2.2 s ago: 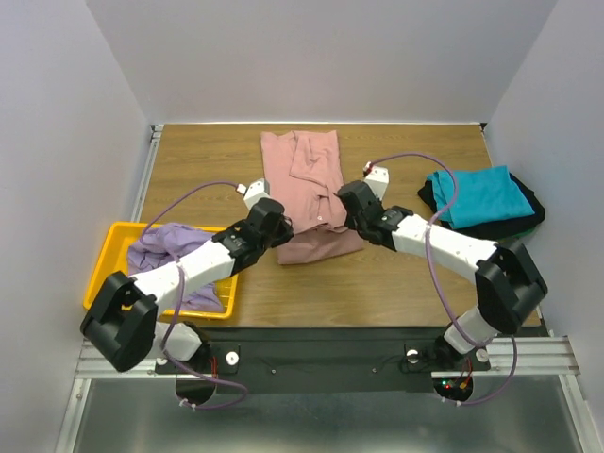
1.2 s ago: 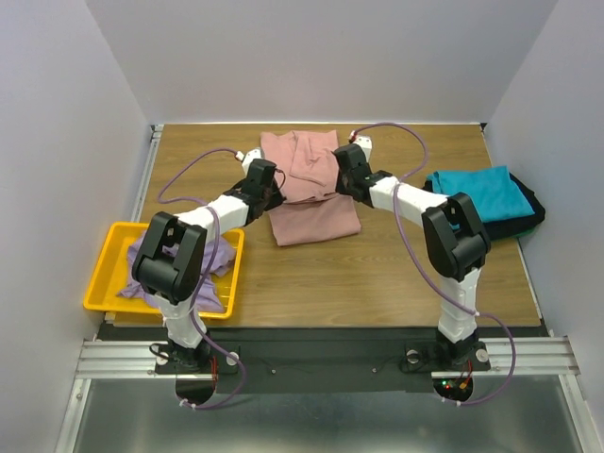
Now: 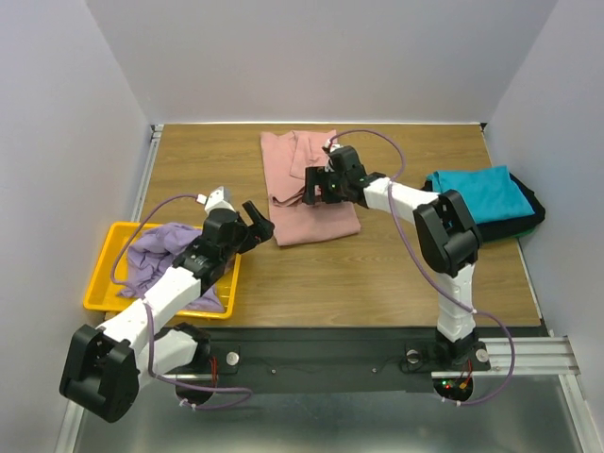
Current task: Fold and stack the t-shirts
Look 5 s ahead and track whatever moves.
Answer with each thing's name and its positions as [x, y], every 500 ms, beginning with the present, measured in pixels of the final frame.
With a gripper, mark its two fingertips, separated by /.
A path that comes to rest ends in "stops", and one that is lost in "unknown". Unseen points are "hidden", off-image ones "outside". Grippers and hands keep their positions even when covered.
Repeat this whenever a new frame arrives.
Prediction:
pink t-shirt: [307, 188] [307, 188] [307, 188] [307, 188] [307, 188] [312, 203] [319, 234] [320, 234] [317, 218] [313, 209] [305, 196]
robot's left gripper: [247, 236]/[273, 225] [243, 241]/[269, 229] [256, 246]/[282, 236] [270, 248]/[285, 243] [282, 240]/[282, 240] [288, 249]/[288, 249] [313, 291]/[313, 291] [309, 278]/[309, 278] [284, 233]/[284, 233] [266, 200]/[266, 200] [262, 174]/[262, 174]
robot's right gripper: [303, 200]/[328, 197] [299, 174]/[325, 171] [338, 198]/[367, 201] [353, 230]/[381, 238] [355, 227]/[367, 231] [362, 238]/[362, 238] [383, 259]/[383, 259] [386, 242]/[386, 242] [370, 194]/[370, 194] [351, 163]/[351, 163] [345, 151]/[345, 151]

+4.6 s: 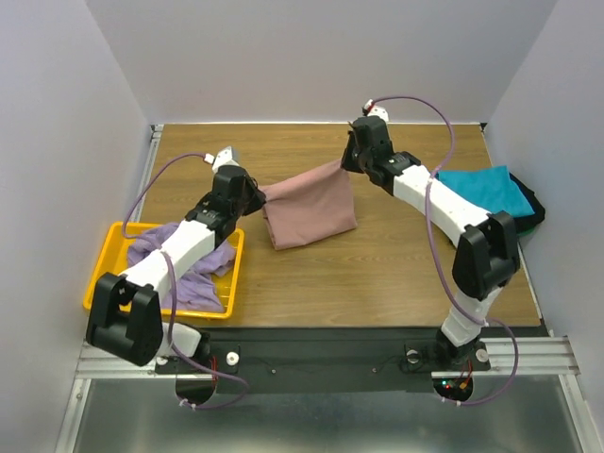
pink t-shirt: [311, 207] [303, 196] [301, 198] [302, 199] [321, 231] [333, 253] [333, 253] [331, 251] [344, 241] [391, 221] [435, 198]
robot's left gripper: [263, 195]/[263, 195] [262, 174]/[262, 174] [246, 169]/[269, 157] [277, 183]/[300, 174] [287, 239]/[310, 232] [278, 249]/[301, 244] [247, 247]/[274, 236] [245, 248]/[272, 236] [241, 248]/[269, 235] stops
robot's right gripper: [347, 157]/[347, 157] [343, 151]/[343, 151] [328, 153]/[354, 156] [313, 185]/[333, 190] [331, 232]/[351, 237] [358, 251]/[381, 255] [364, 253]/[390, 261] [364, 253]/[370, 254] [376, 233]/[379, 233] [436, 205]/[439, 205] [470, 167]/[473, 166]

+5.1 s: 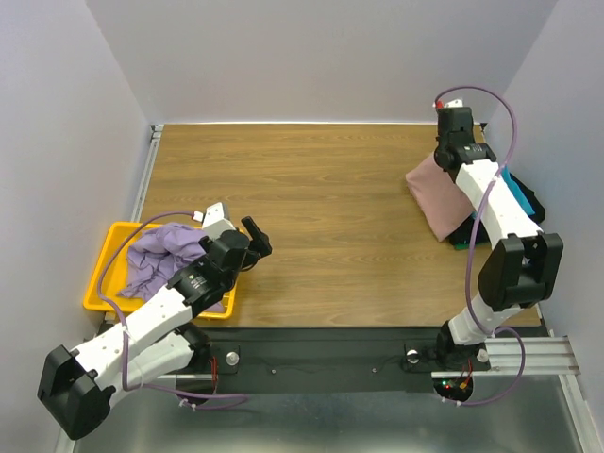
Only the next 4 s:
pink t-shirt: [444, 193] [456, 172] [464, 179] [479, 181] [486, 184] stops
robot's right gripper: [473, 160]/[476, 160] [487, 138]/[490, 137] [506, 148]/[509, 147] [520, 161]/[523, 160] [518, 164]/[533, 158] [487, 142]/[524, 136] [414, 174]/[444, 184] [390, 236]/[414, 245] [397, 225]/[420, 235]

